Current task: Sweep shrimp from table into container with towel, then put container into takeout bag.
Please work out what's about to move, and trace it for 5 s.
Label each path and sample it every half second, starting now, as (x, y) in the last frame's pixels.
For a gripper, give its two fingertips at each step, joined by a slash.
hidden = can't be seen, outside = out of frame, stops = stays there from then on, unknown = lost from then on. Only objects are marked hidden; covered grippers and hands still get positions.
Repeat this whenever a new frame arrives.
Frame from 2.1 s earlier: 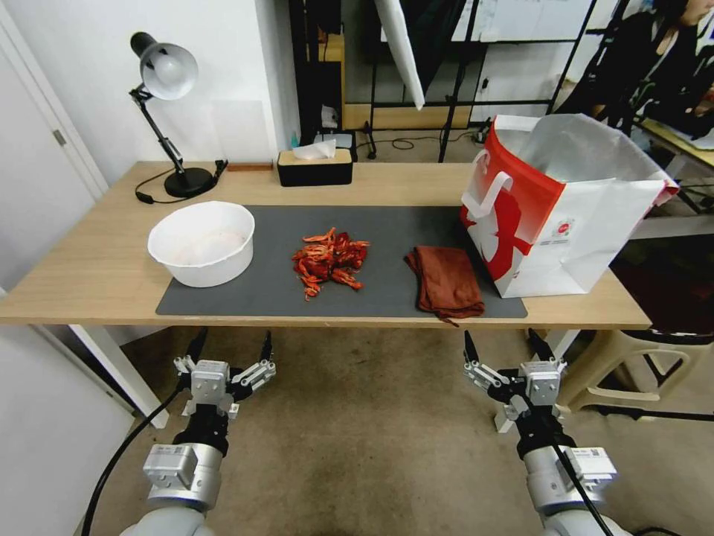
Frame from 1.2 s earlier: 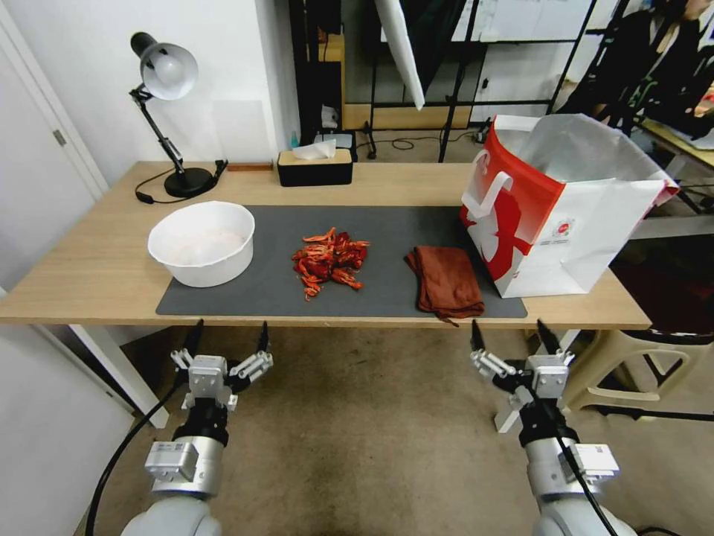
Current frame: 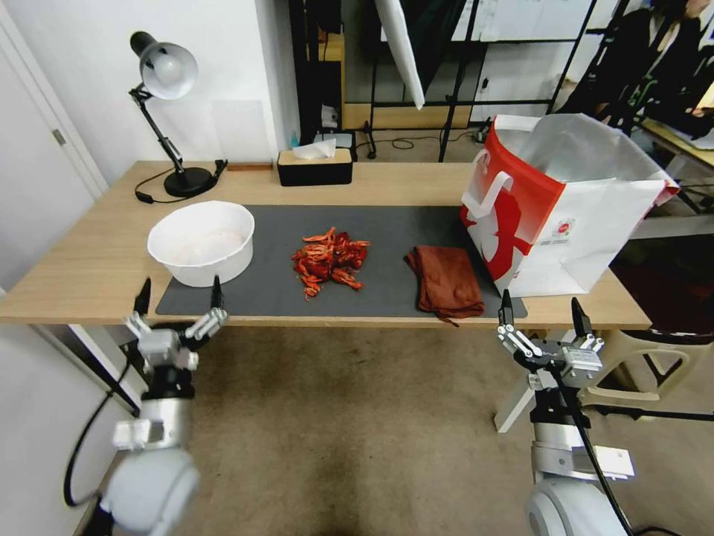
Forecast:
robot's left gripper: (151, 280)/(215, 278) (155, 244)/(213, 248) (152, 225)/(205, 238) (151, 214)/(200, 233) (138, 209)/(185, 238) (156, 223)/(185, 267) (171, 231)/(186, 280) (186, 237)/(187, 286) (196, 227)/(183, 271) (195, 240)/(174, 278) (192, 259)/(176, 281)

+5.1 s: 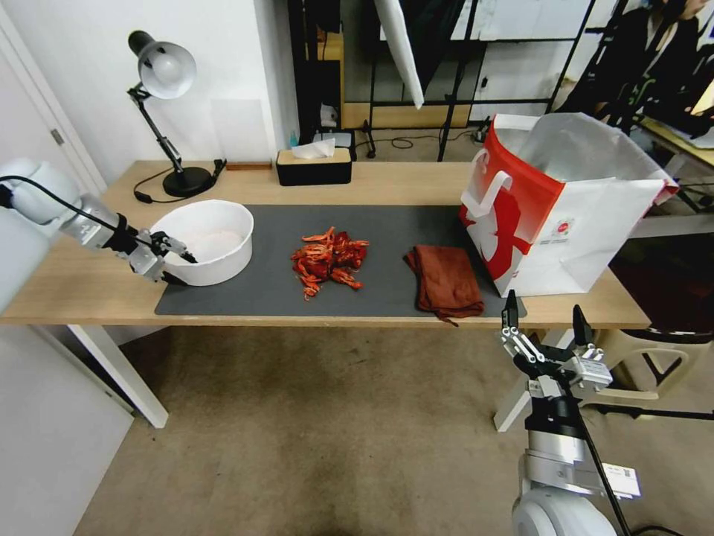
white plastic bowl: (202, 243) (216, 240) (223, 234) (215, 292) (222, 346) (241, 380) (259, 405) (276, 414) (293, 405) (308, 405) (318, 404)
robot's left gripper: (194, 264)/(181, 280) (189, 276)/(189, 276) (192, 272)/(192, 272) (182, 324)/(182, 324) (173, 391)/(173, 391) (200, 408)/(199, 408) (207, 440)/(207, 440) (235, 454)/(235, 454) (251, 442)/(251, 443) (274, 437)/(274, 437) (278, 437)/(278, 437)
robot's right gripper: (577, 307)/(514, 293) (575, 305)/(512, 290) (572, 301)/(510, 287) (570, 298)/(509, 285) (573, 297)/(512, 284) (574, 291)/(514, 279) (571, 290)/(511, 277) (576, 292)/(515, 279) (574, 292)/(512, 279) (567, 296)/(506, 284) (552, 281)/(494, 270)

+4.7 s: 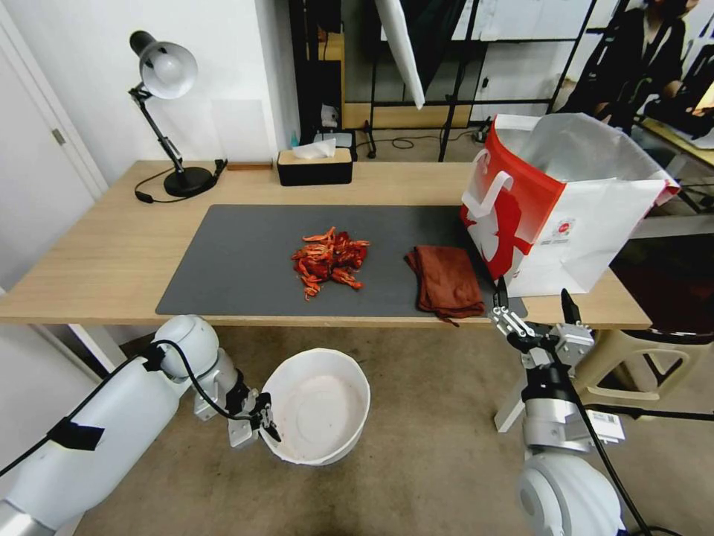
white plastic bowl: (315, 406) (320, 402) (340, 375) (335, 376) (332, 377) (331, 379) (332, 378) (332, 376) stops
brown towel: (446, 281) (446, 281) (446, 281) (446, 281) (446, 281) (446, 281) (446, 281) (446, 281) (446, 281) (443, 276) (440, 265)
robot's left gripper: (276, 438)/(276, 438) (284, 431)/(283, 431) (300, 397)/(300, 397) (290, 397)/(290, 397) (292, 401)/(292, 401) (290, 401)/(290, 401) (292, 402)/(292, 402) (293, 399)/(292, 399) stops
robot's right gripper: (565, 292)/(504, 279) (539, 278)/(481, 269) (549, 277)/(492, 269) (530, 266)/(476, 259) (504, 252)/(454, 246) (481, 264)/(434, 258) (474, 273)/(428, 268) (471, 279)/(426, 274) (469, 280)/(431, 276) (456, 277)/(443, 275) (451, 271)/(449, 271)

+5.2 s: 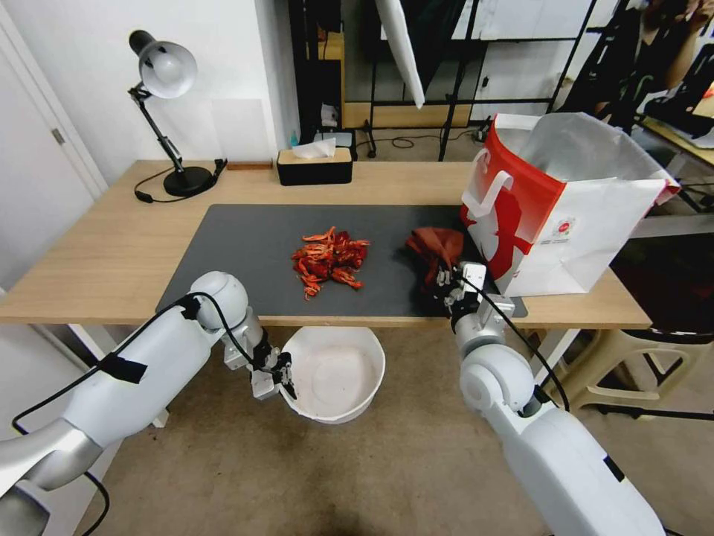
white plastic bowl: (331, 371) (326, 370) (320, 370) (312, 372) (303, 375) (298, 377) (302, 379) (314, 376) (327, 372) (328, 368) (329, 363)
brown towel: (438, 260) (416, 231) (393, 201) (376, 195) (360, 195) (360, 213) (361, 223) (358, 226) (355, 228) (353, 235) (356, 243)
robot's left gripper: (295, 395)/(295, 395) (291, 397)/(291, 397) (286, 398)/(286, 398) (275, 397)/(275, 397) (266, 404)/(266, 404) (261, 407)/(261, 407) (266, 408)/(266, 408) (288, 399)/(288, 399) (290, 398)/(290, 398) (289, 394)/(289, 394) (292, 390)/(292, 390)
robot's right gripper: (451, 270)/(448, 269) (441, 250)/(439, 250) (426, 201)/(423, 201) (383, 181)/(381, 182) (369, 191)/(367, 191) (370, 208)/(368, 208) (371, 217)/(370, 218) (369, 219)/(367, 219) (364, 231)/(362, 231) (358, 238)/(357, 239) (365, 248)/(363, 249)

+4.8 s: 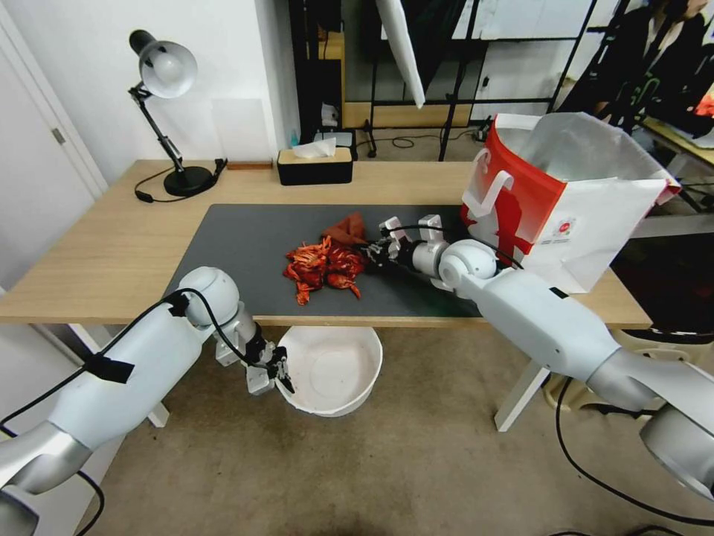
pile of red shrimp: (324, 269) (326, 272) (326, 275) (323, 279) (320, 287) (320, 291) (314, 299) (305, 310) (302, 315) (304, 322) (305, 324)
brown towel: (353, 240) (361, 247) (361, 253) (360, 261) (359, 270) (362, 279) (361, 288) (359, 296) (358, 306) (363, 316) (366, 315)
robot's right gripper: (360, 246)/(358, 246) (370, 252)/(368, 253) (368, 260)/(366, 261) (368, 265)/(366, 266) (365, 275)/(363, 276) (369, 285)/(367, 286) (370, 293)/(368, 294) (366, 297)/(364, 299) (364, 303)/(362, 304) (373, 315)/(371, 316) (378, 318)/(376, 319)

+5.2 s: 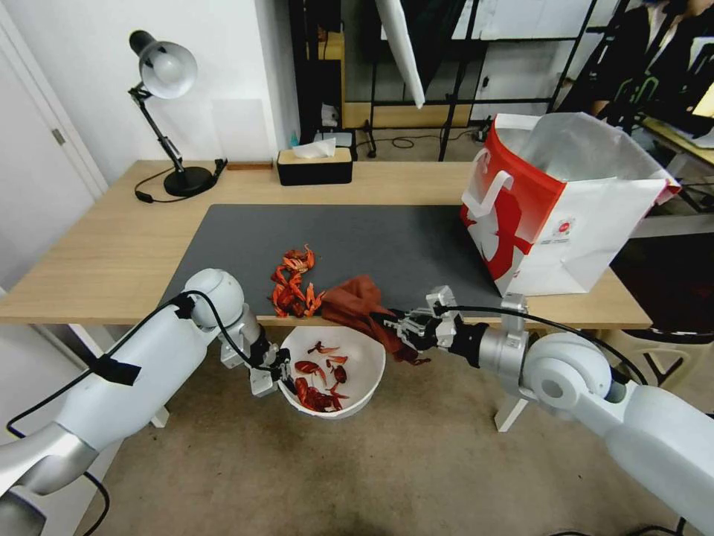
white plastic bowl: (331, 367) (314, 364) (299, 365) (288, 369) (282, 372) (280, 374) (277, 372) (276, 370) (280, 368) (284, 366) (286, 361)
pile of red shrimp: (305, 324) (299, 324) (294, 324) (290, 326) (287, 327) (287, 328) stops
brown towel: (367, 314) (359, 249) (333, 217) (311, 208) (309, 211) (314, 215) (313, 226) (310, 237) (301, 247) (292, 257) (289, 262)
robot's left gripper: (293, 391)/(293, 392) (275, 390)/(275, 390) (262, 393)/(262, 393) (260, 395)/(259, 395) (245, 403)/(245, 403) (246, 405)/(246, 406) (244, 406)/(244, 406) (242, 403)/(242, 403) (246, 402)/(245, 402) (250, 397)/(250, 397) (252, 393)/(251, 393)
robot's right gripper: (377, 310)/(376, 311) (373, 247)/(371, 248) (350, 216)/(348, 216) (332, 201)/(331, 201) (310, 206)/(308, 207) (321, 210)/(319, 211) (319, 231)/(318, 232) (315, 239)/(314, 240) (305, 249)/(304, 251) (301, 260)/(300, 261) (298, 268)/(297, 270)

